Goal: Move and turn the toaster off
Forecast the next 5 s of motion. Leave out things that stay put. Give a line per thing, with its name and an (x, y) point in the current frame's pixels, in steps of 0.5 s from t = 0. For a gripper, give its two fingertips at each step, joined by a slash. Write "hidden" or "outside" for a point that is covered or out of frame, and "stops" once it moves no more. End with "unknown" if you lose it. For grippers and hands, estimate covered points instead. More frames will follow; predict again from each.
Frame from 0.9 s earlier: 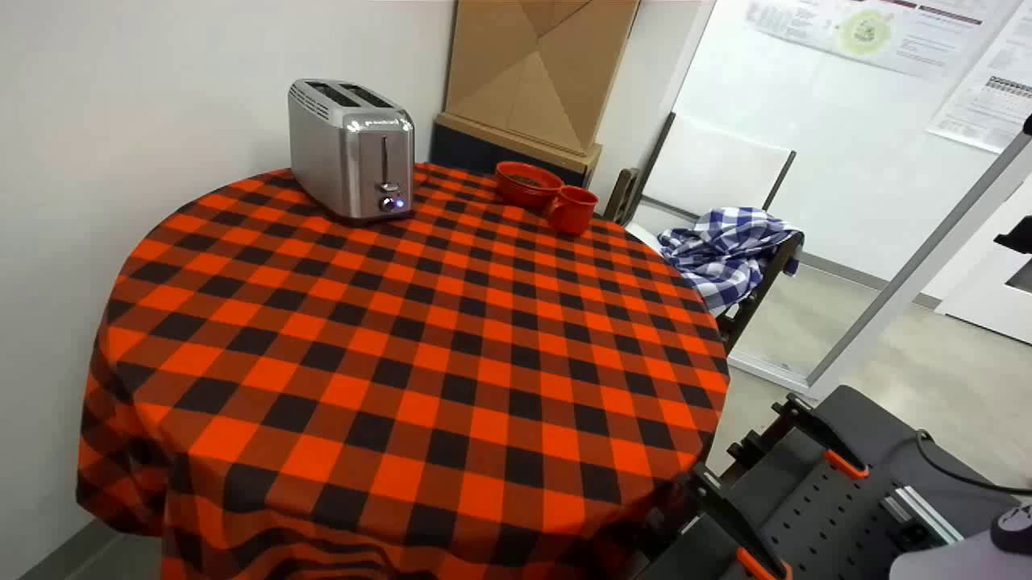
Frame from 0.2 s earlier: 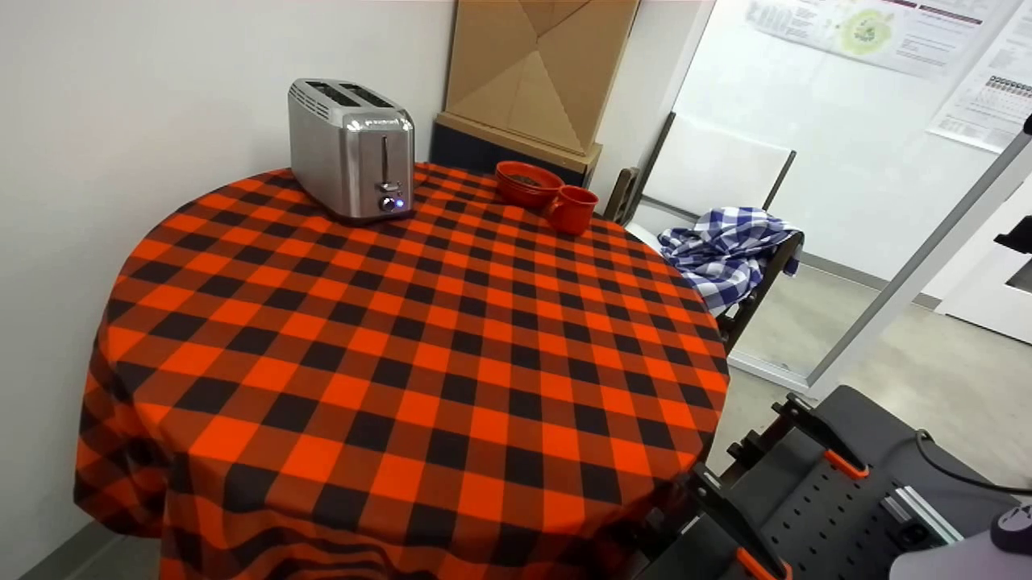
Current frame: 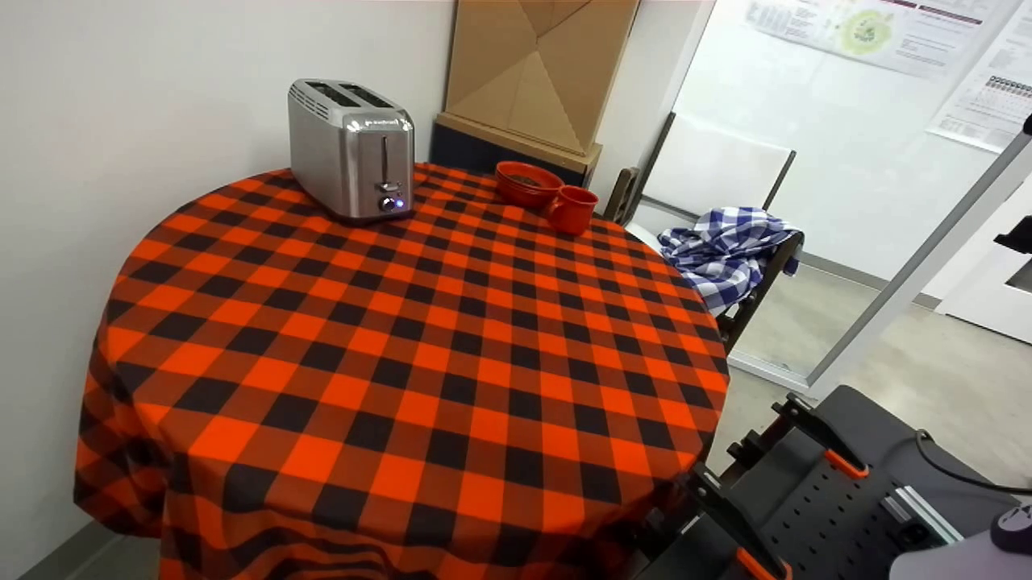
gripper: outside outside outside (534, 41)/(487, 58) (523, 86)/(477, 103) (524, 84)/(478, 101) (511, 78)/(462, 90) (466, 103)/(419, 118) (452, 137)/(410, 155) (451, 150)/(413, 171) (455, 159)/(422, 183)

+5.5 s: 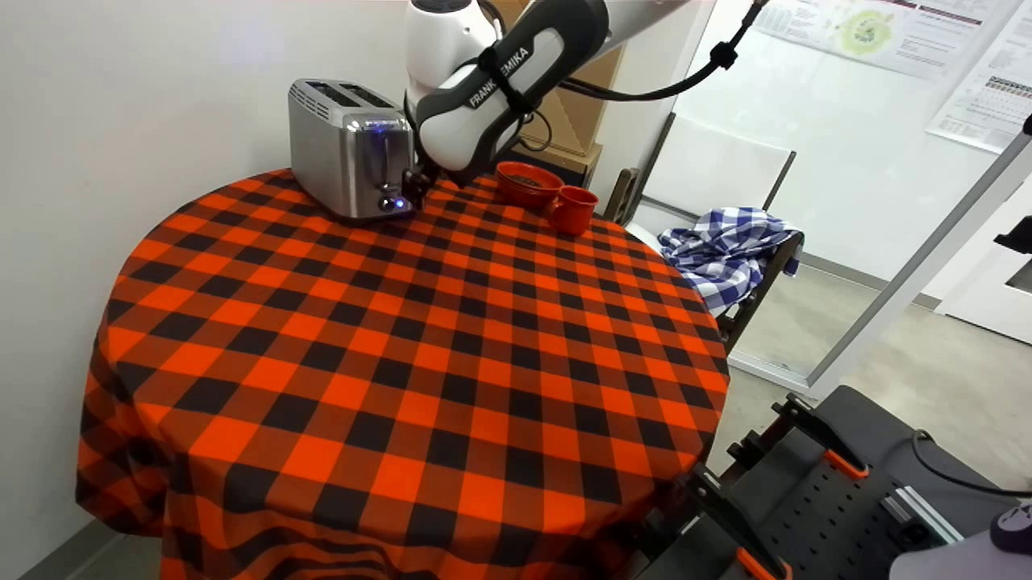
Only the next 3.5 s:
gripper: (453, 181)/(421, 207) (445, 185)/(413, 211) (442, 184)/(410, 210) (441, 184)/(407, 209) (441, 180)/(406, 204) (440, 179)/(404, 202) (444, 168)/(404, 184) (449, 124)/(398, 129)

